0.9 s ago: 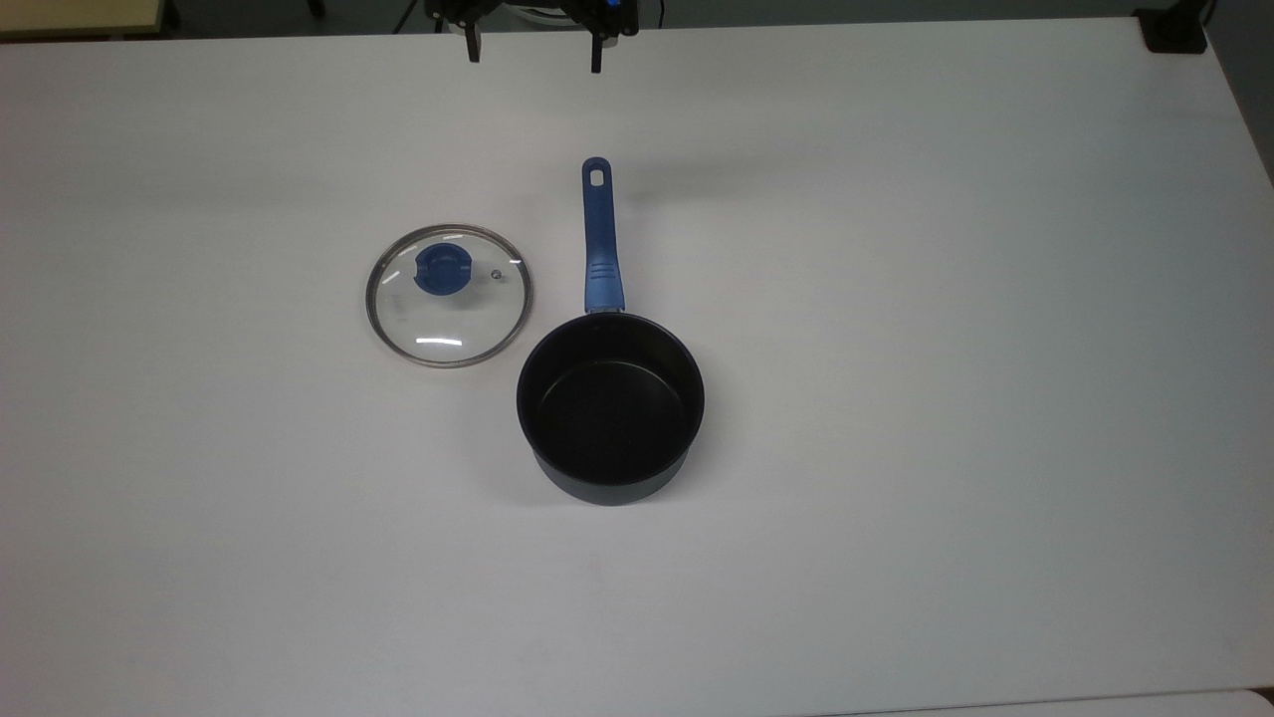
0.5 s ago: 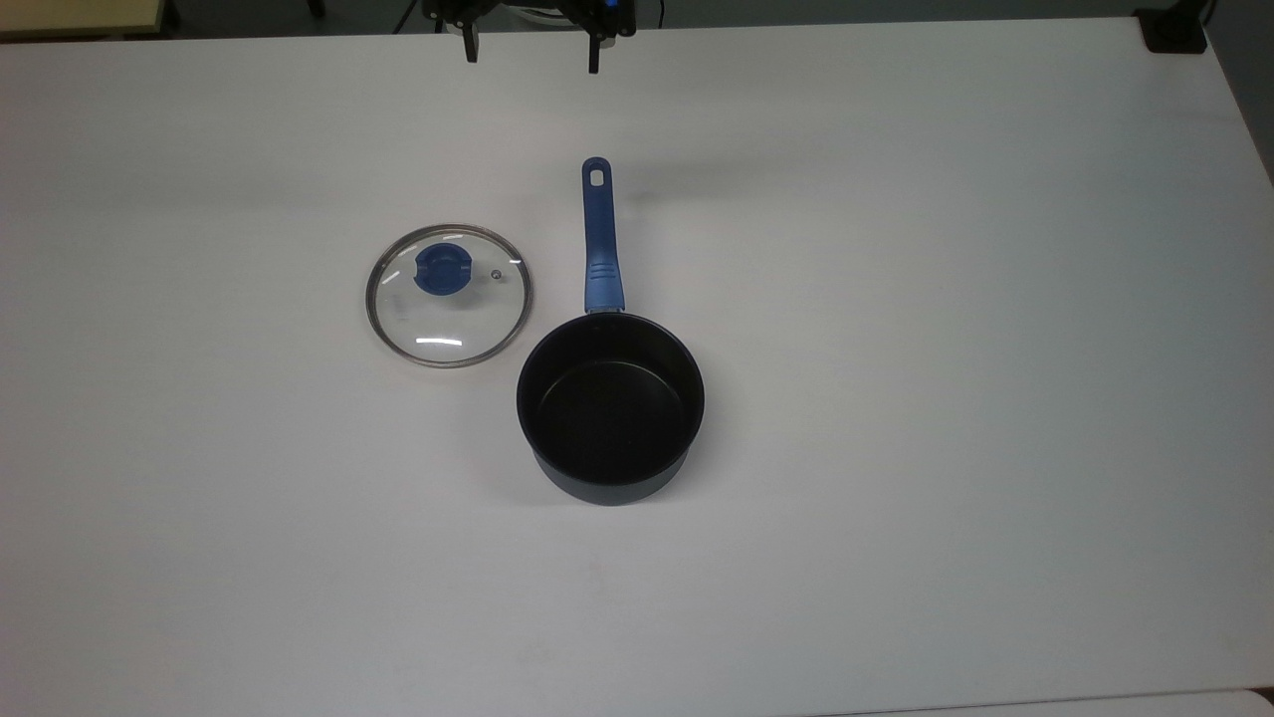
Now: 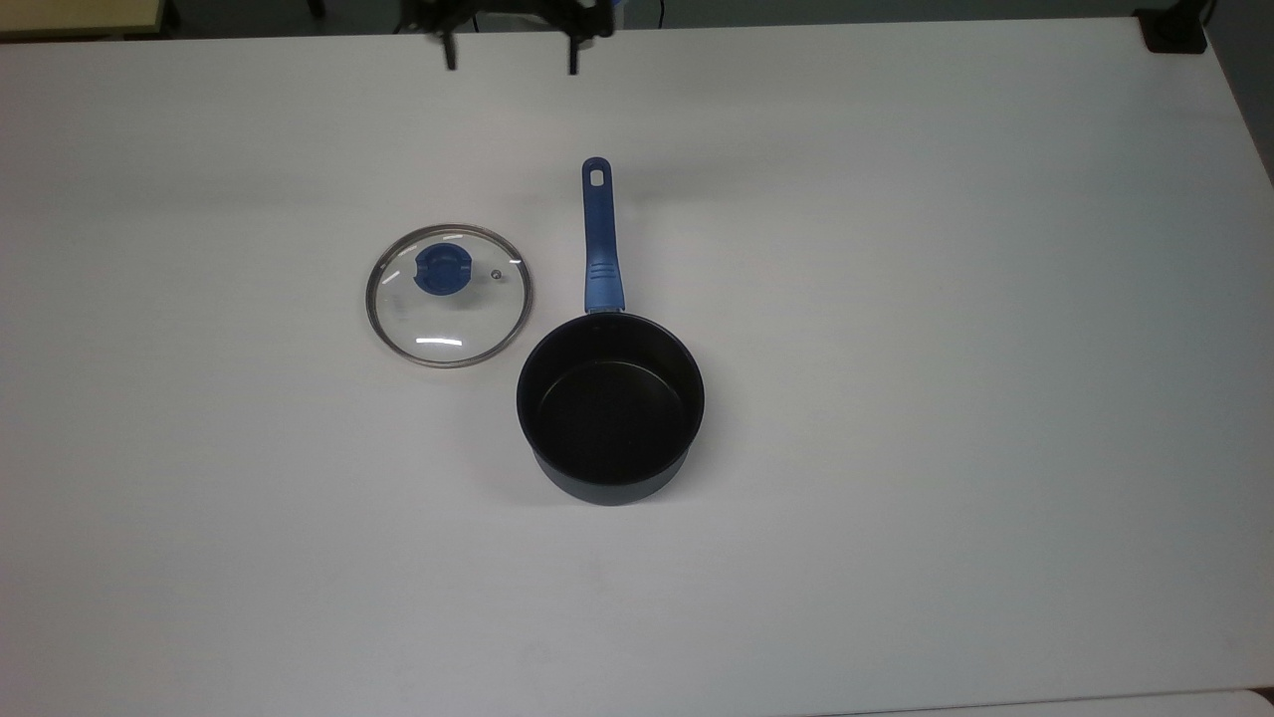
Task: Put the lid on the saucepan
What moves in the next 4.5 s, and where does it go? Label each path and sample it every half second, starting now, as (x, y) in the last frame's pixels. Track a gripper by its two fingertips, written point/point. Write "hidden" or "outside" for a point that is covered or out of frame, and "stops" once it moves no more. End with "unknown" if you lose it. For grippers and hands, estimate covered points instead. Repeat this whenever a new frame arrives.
glass lid with blue knob: (448, 293) (448, 293) (448, 293) (448, 293) (443, 296) (409, 304) (534, 344) (605, 390) (617, 392) (617, 404)
gripper: (459, 62)/(569, 65) (368, 150)/(466, 134) (387, 236)/(475, 219) (404, 278)/(487, 269) (422, 283)/(476, 278) (379, 285)/(441, 282) (507, 323)/(573, 316) (581, 368)/(645, 361) (592, 370)/(655, 363) (582, 371)/(663, 361)

